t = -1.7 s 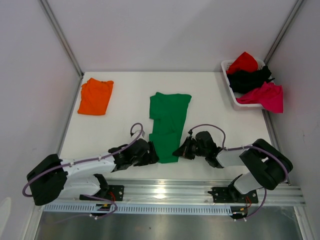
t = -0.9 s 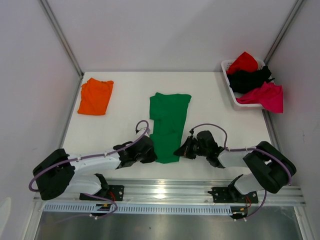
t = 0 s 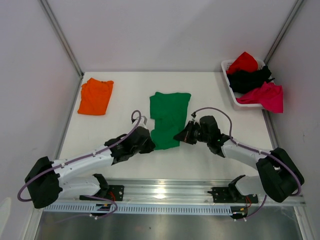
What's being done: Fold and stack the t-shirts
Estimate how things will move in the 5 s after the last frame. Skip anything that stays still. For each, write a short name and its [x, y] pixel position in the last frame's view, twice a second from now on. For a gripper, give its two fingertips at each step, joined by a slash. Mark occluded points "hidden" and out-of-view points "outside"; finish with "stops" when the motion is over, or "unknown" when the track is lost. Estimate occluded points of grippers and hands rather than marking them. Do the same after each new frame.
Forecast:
green t-shirt: [169, 119] [169, 112] [171, 109] [175, 111] [174, 106] [171, 97] [171, 95] [171, 91] [170, 89] stops
robot's left gripper: [154, 145]/[154, 145] [153, 126]/[153, 126] [149, 116]/[149, 116] [153, 112]/[153, 112] [154, 116]/[154, 116] [155, 120]/[155, 120] [156, 122]/[156, 122] [155, 124]/[155, 124] [156, 127]/[156, 127] [157, 128]/[157, 128] [159, 132]/[160, 132]
robot's right gripper: [175, 137]/[175, 137] [177, 123]/[177, 123] [182, 114]/[182, 114] [183, 112]/[183, 112] [176, 103]/[176, 103] [173, 95]/[173, 95] [175, 91]/[175, 91] [175, 83]/[175, 83] [173, 78]/[173, 78] [172, 74]/[172, 74] [167, 79]/[174, 84]

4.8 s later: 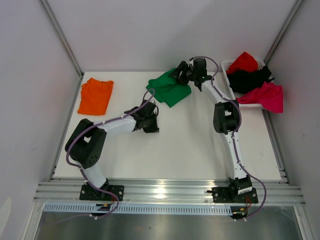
robot's left gripper: [158, 131]/[158, 131] [163, 137]/[163, 137] [169, 136]/[169, 136] [175, 135]/[175, 135] [171, 141]/[176, 141] [161, 121]/[170, 125] [144, 115]/[156, 117] [134, 114]/[147, 114] [132, 114]/[145, 115] [133, 118]/[146, 118] [137, 122]/[150, 122]
robot's right gripper: [168, 77]/[174, 81] [166, 85]/[173, 89] [165, 84]/[173, 88] [166, 85]/[173, 89] [166, 70]/[172, 75] [168, 69]/[174, 74] [160, 89]/[166, 93] [158, 93]/[165, 96] [161, 93]/[169, 96] [160, 89]/[167, 92] [157, 77]/[165, 79]

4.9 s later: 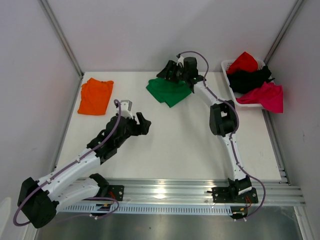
green t-shirt: [170, 88] [170, 88] [170, 88] [170, 88] [170, 89] [170, 90] [170, 97] [172, 115] [173, 125] [172, 128] [172, 128]
robot's left gripper: [137, 121]/[150, 122] [139, 123]/[151, 124] [141, 125]/[153, 125] [142, 127]/[154, 127] [142, 128]/[153, 129] [142, 128]/[153, 128] [138, 128]/[149, 128] [133, 126]/[145, 126] [134, 125]/[146, 126] stops
robot's right gripper: [157, 77]/[165, 79] [157, 81]/[165, 84] [158, 79]/[166, 80] [159, 75]/[167, 76] [167, 75]/[177, 78] [167, 80]/[176, 83] [166, 92]/[176, 94] [169, 112]/[180, 113] [165, 132]/[177, 132] [162, 124]/[174, 123] [160, 122]/[171, 120]

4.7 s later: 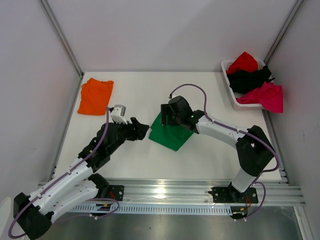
green t-shirt: [172, 128] [172, 128] [173, 128] [175, 127] [175, 127] [175, 127] [175, 127] [175, 127] [175, 127] [175, 131] [175, 135]
robot's left gripper: [136, 125]/[148, 125] [136, 127]/[148, 127] [138, 130]/[150, 131] [138, 131]/[150, 132] [138, 133]/[150, 133] [139, 133]/[150, 134] [139, 133]/[150, 133] [139, 133]/[150, 134] [139, 133]/[150, 133] [137, 133]/[149, 134] [137, 135]/[148, 135]
robot's right gripper: [161, 121]/[173, 120] [158, 120]/[170, 119] [154, 119]/[165, 118] [176, 105]/[188, 108] [178, 107]/[190, 110] [171, 101]/[183, 103] [171, 105]/[183, 107] [165, 109]/[177, 111] [173, 119]/[184, 122] [178, 123]/[188, 128] [173, 129]/[184, 133]

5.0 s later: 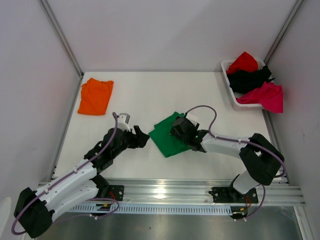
green t-shirt: [174, 135] [174, 135] [174, 135] [174, 135] [174, 135] [174, 135] [174, 136] [174, 138] [174, 141] stops
robot's right gripper: [172, 129]/[184, 133] [169, 112]/[181, 114] [174, 117]/[186, 121] [178, 126]/[190, 131] [182, 132]/[194, 138] [179, 136]/[191, 141] [174, 119]/[186, 123] [172, 122]/[183, 126] [176, 129]/[185, 135] [176, 127]/[187, 132] [167, 129]/[178, 133]

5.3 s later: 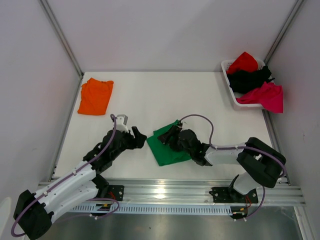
green t-shirt: [174, 143] [175, 145] [177, 147] [177, 147] [177, 147] [177, 147] [177, 147] [176, 142] [176, 137] [161, 125] [154, 115]
robot's left gripper: [134, 136]/[145, 136] [134, 136]/[145, 136] [139, 141]/[150, 141] [147, 159]/[155, 155] [149, 153]/[154, 147] [149, 157]/[155, 151] [159, 159]/[165, 152] [166, 159]/[166, 159] [167, 150]/[167, 150] [148, 130]/[148, 130] [141, 115]/[141, 115]
robot's right gripper: [158, 137]/[167, 141] [162, 149]/[171, 154] [162, 149]/[172, 154] [162, 137]/[173, 140] [170, 128]/[181, 131] [172, 127]/[184, 130] [174, 126]/[185, 129] [177, 125]/[189, 129] [178, 124]/[189, 128] [179, 123]/[190, 127] [182, 124]/[193, 128]

